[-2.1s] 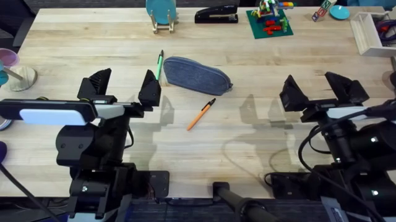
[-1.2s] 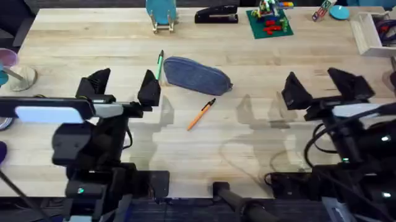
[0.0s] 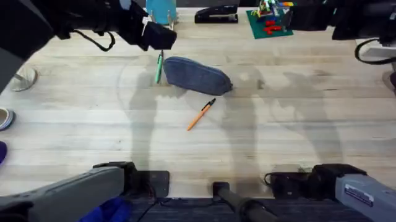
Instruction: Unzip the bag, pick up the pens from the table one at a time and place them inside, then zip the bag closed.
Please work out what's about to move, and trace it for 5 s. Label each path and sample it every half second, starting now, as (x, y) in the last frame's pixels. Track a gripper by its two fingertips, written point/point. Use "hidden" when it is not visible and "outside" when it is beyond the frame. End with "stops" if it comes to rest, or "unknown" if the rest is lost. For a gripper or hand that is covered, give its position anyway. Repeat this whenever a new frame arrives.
robot's left gripper: (149, 14)/(173, 33) (147, 3)/(166, 30) (149, 2)/(167, 30) (157, 28)/(169, 51) (166, 45)/(173, 67) (176, 55)/(180, 77) (176, 55)/(180, 76) (178, 61)/(180, 69) (179, 64)/(179, 65) stops
robot's right gripper: (284, 19)/(314, 20) (284, 18)/(313, 21) (284, 17)/(313, 21) (284, 17)/(313, 21) (284, 17)/(313, 21) (284, 17)/(313, 21) (284, 17)/(312, 21) (284, 17)/(312, 21) (284, 17)/(312, 21) (280, 34)/(307, 38) (271, 56)/(295, 49)

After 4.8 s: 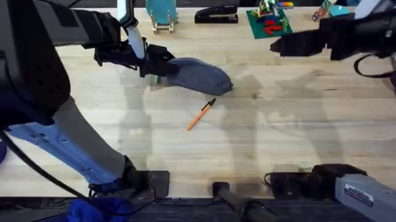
robot's right gripper: (274, 45)/(299, 40) (261, 69)/(279, 60) (248, 71)/(265, 61) (242, 78)/(260, 64) (240, 83)/(258, 69) (226, 85)/(245, 71) (223, 89)/(242, 77) (219, 91)/(238, 78) (219, 92)/(238, 79) (220, 92)/(236, 81) (224, 90)/(232, 84)

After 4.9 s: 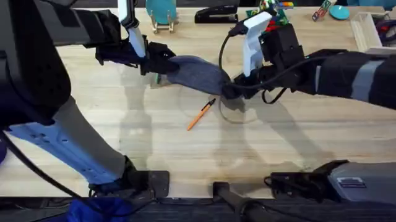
robot's right gripper: (224, 90)/(233, 84) (226, 85)/(228, 84) (228, 86)/(228, 86) (230, 78)/(230, 78) (231, 75)/(231, 75) (231, 72)/(231, 72) (228, 63)/(228, 63) (223, 56)/(223, 56) (222, 60)/(222, 59) (214, 56)/(214, 56) (205, 55)/(205, 55)

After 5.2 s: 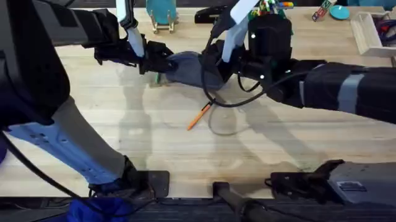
robot's right gripper: (200, 53)/(200, 53) (188, 49)/(188, 49) (188, 44)/(188, 44) (199, 39)/(199, 39) (190, 51)/(223, 32) (199, 61)/(234, 45) (211, 61)/(245, 62) (207, 65)/(241, 67) (196, 68)/(227, 70) (189, 70)/(218, 71) (193, 66)/(217, 67)

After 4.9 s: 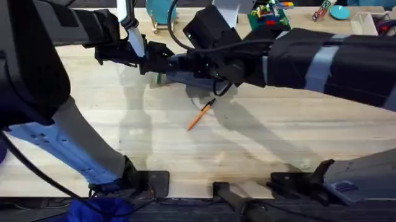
robot's right gripper: (191, 65)/(218, 67) (199, 65)/(213, 65) (207, 64)/(207, 64) (207, 64)/(207, 64) (209, 61)/(209, 61) (210, 58)/(210, 58) (208, 57)/(208, 57) (203, 56)/(203, 56) (198, 59)/(198, 59) (187, 58)/(187, 58) (177, 58)/(177, 58)

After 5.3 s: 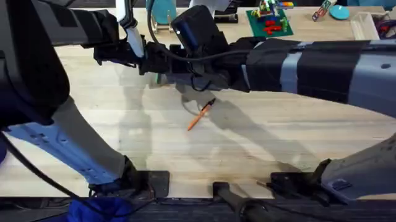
robot's left gripper: (178, 61)/(178, 62) (177, 61)/(177, 61) (177, 61)/(177, 61) (177, 61)/(177, 61) (176, 53)/(179, 73) (168, 54)/(173, 77) (165, 60)/(170, 85) (163, 66)/(171, 85) (154, 66)/(169, 76) (127, 49)/(155, 63) (112, 44)/(147, 59)
robot's right gripper: (172, 57)/(172, 57) (166, 57)/(168, 57) (161, 55)/(191, 53) (173, 49)/(205, 44) (178, 48)/(210, 43) (184, 44)/(216, 40) (186, 42)/(218, 39) (189, 42)/(221, 38) (201, 38)/(235, 34) (205, 35)/(239, 32) (208, 35)/(243, 31)

